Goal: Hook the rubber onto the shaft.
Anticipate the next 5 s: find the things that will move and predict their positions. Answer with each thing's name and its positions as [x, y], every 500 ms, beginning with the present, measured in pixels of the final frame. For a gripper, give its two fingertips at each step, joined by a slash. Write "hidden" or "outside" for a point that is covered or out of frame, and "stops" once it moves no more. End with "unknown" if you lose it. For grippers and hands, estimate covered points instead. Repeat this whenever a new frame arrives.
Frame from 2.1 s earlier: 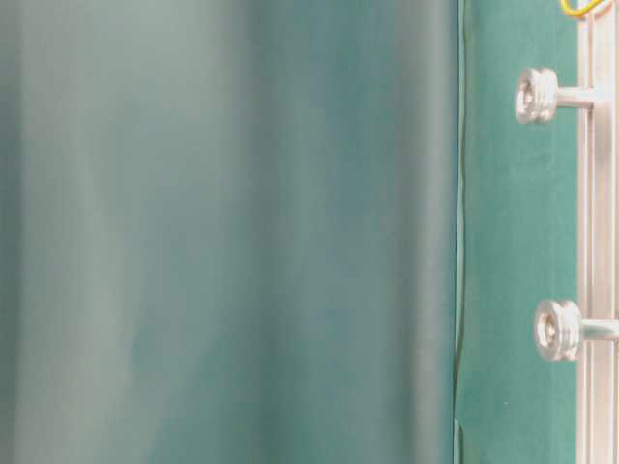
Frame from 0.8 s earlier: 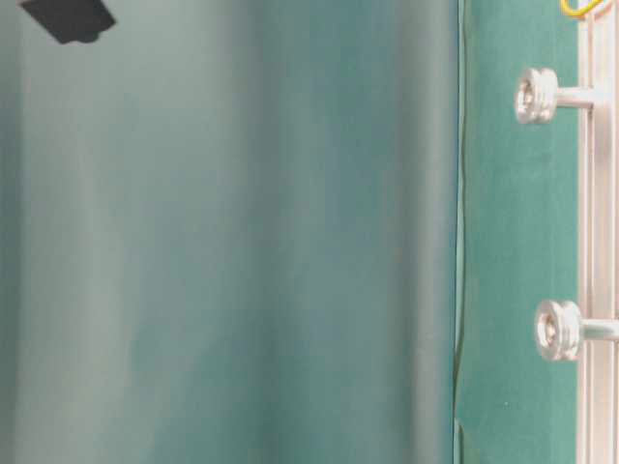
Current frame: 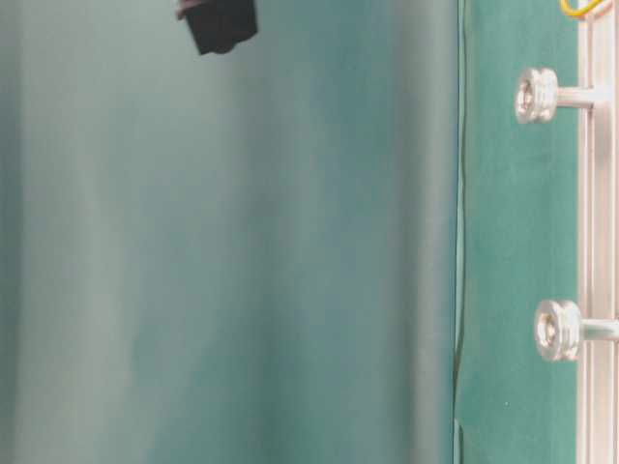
orange rubber band loop: [583, 2] [583, 2] [583, 2] [583, 2] [583, 2] [580, 0] [583, 0] [550, 0] [457, 3] [433, 5] [422, 34]

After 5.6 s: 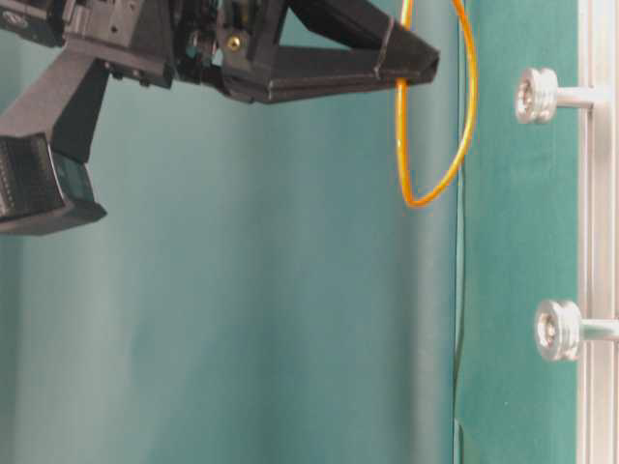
orange rubber band loop: [436, 87] [437, 94] [468, 82] [482, 82] [491, 85] [488, 85] [494, 87] [502, 85] [507, 70] [513, 64] [514, 75]
black robot gripper: [436, 62]/[432, 72] [439, 72]/[434, 84] [474, 64]/[469, 76] [489, 63]/[485, 76] [499, 65]/[495, 77] [499, 65]/[495, 77] [508, 66]/[503, 80] [519, 65]/[515, 80] [534, 51]/[529, 68] [546, 37]/[540, 54] [548, 56]/[543, 71]

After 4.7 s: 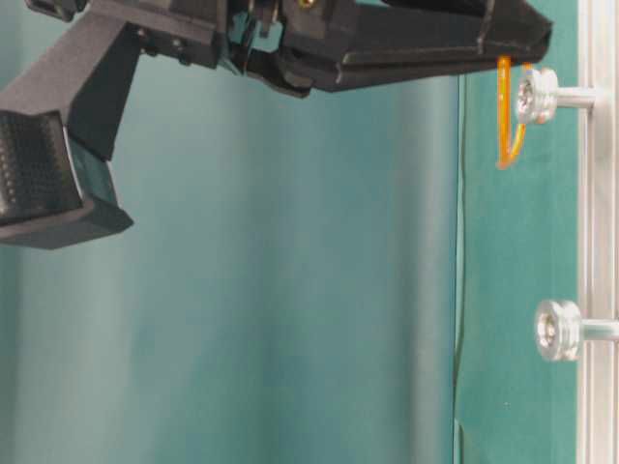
orange rubber band loop: [515, 63] [513, 84] [511, 126] [509, 147] [511, 122] [509, 118] [504, 134] [504, 158] [508, 187] [514, 203] [516, 210]
black robot gripper: [550, 33]/[545, 50] [546, 73]/[541, 86] [538, 159]/[534, 165] [531, 202]/[529, 202] [531, 178]/[533, 167] [520, 192]/[524, 177] [500, 239]/[504, 225] [496, 284]/[501, 270] [505, 326]/[509, 312] [518, 354]/[521, 340] [523, 368]/[527, 355]

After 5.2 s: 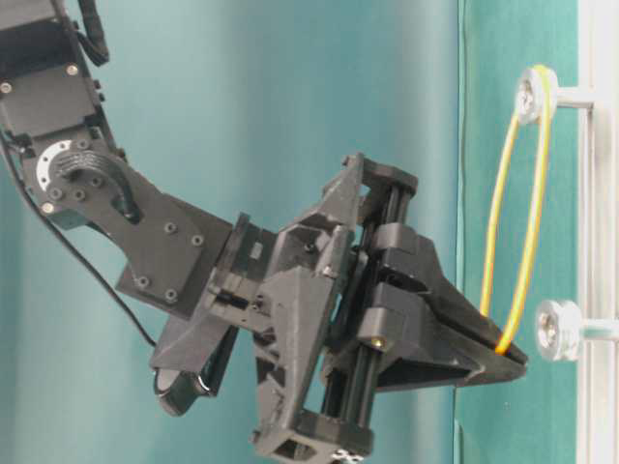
orange rubber band loop: [516, 211] [525, 215] [533, 217] [538, 218] [541, 220] [545, 221] [549, 221] [552, 220] [558, 218] stops
black robot gripper: [523, 371]/[526, 359] [543, 378]/[545, 365] [561, 382]/[562, 368] [572, 385]/[572, 372] [578, 390]/[579, 377] [586, 393]/[587, 381] [593, 392]/[594, 380] [604, 389]/[605, 376] [617, 334]/[617, 322] [613, 272]/[612, 260] [613, 276]/[606, 234]

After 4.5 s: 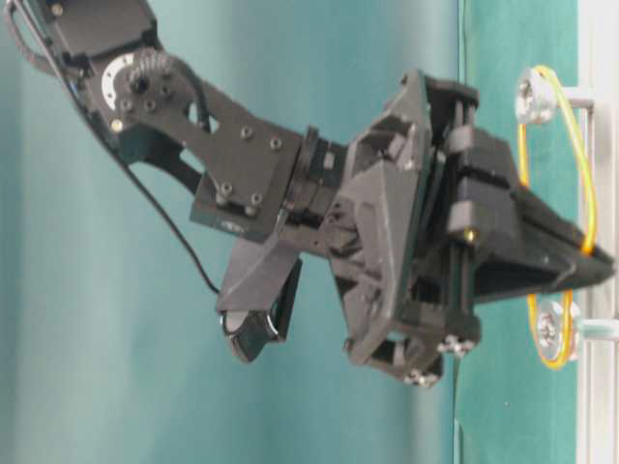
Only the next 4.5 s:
black robot gripper: [613, 272]/[612, 260] [613, 276]/[606, 234] [613, 280]/[599, 208] [572, 282]/[564, 196] [502, 282]/[507, 194] [417, 257]/[433, 173] [338, 218]/[362, 146] [348, 201]/[362, 161] [357, 184]/[362, 176] [364, 178]/[365, 180]

